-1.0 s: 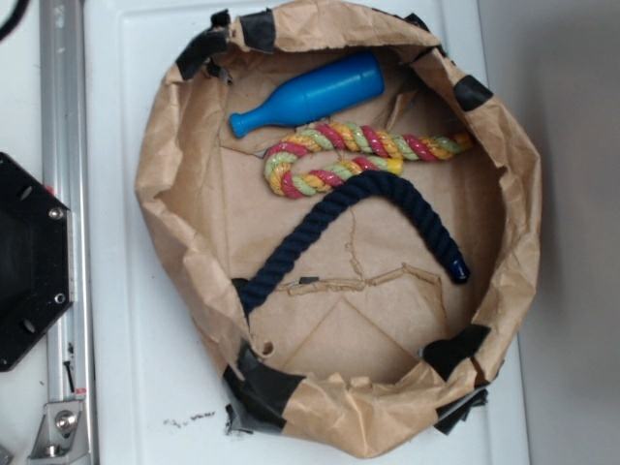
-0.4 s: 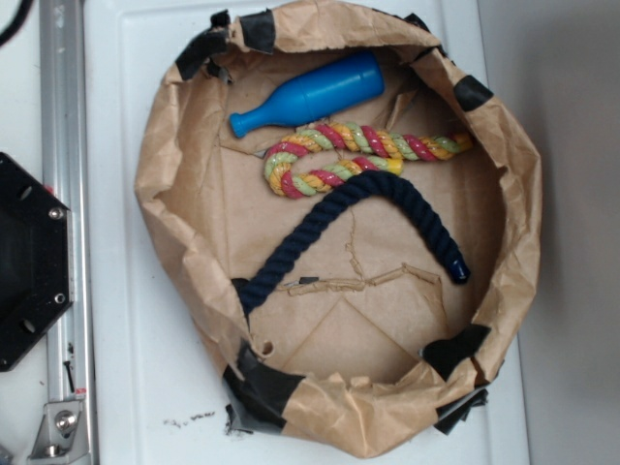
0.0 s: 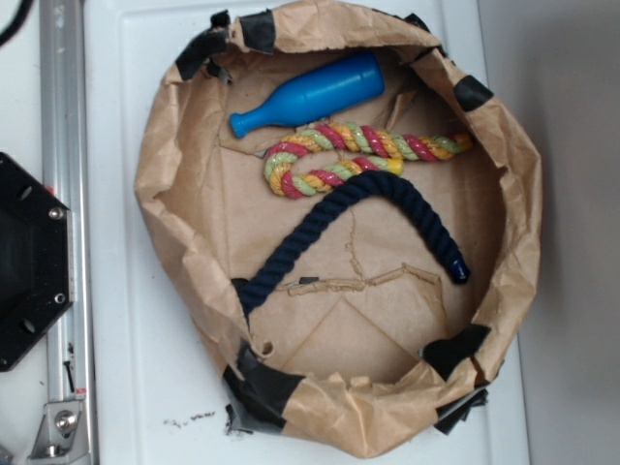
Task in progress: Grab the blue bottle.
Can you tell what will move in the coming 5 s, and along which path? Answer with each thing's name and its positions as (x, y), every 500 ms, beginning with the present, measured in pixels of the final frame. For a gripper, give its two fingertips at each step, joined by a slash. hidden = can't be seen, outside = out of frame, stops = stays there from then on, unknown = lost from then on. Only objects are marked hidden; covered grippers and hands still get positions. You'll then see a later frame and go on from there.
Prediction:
blue plastic bottle: (313, 94) (313, 94) (313, 94) (313, 94) (313, 94) (313, 94) (314, 95) (315, 97) (316, 98) (320, 102) (327, 106)
black robot gripper: outside outside (236, 316)/(280, 293) (241, 174)/(326, 205) (232, 95)/(359, 181) (262, 103)/(376, 181) (274, 99)/(372, 172) (290, 85)/(370, 161) (302, 81)/(364, 149) (329, 74)/(357, 124) (339, 94)/(367, 144)

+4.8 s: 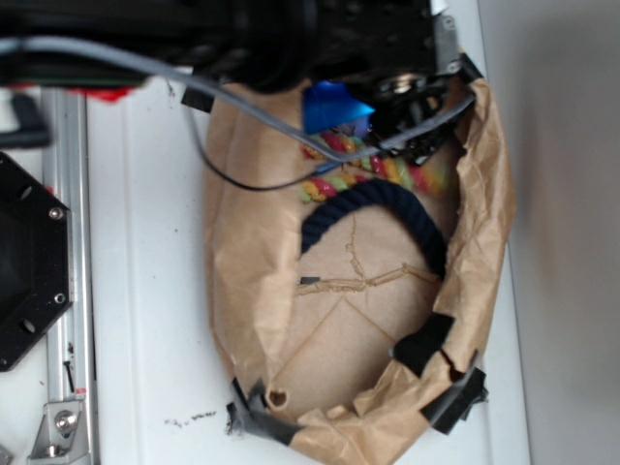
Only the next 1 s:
black robot gripper: (345, 76)/(372, 126) (330, 123)/(358, 172) (314, 170)/(345, 219)

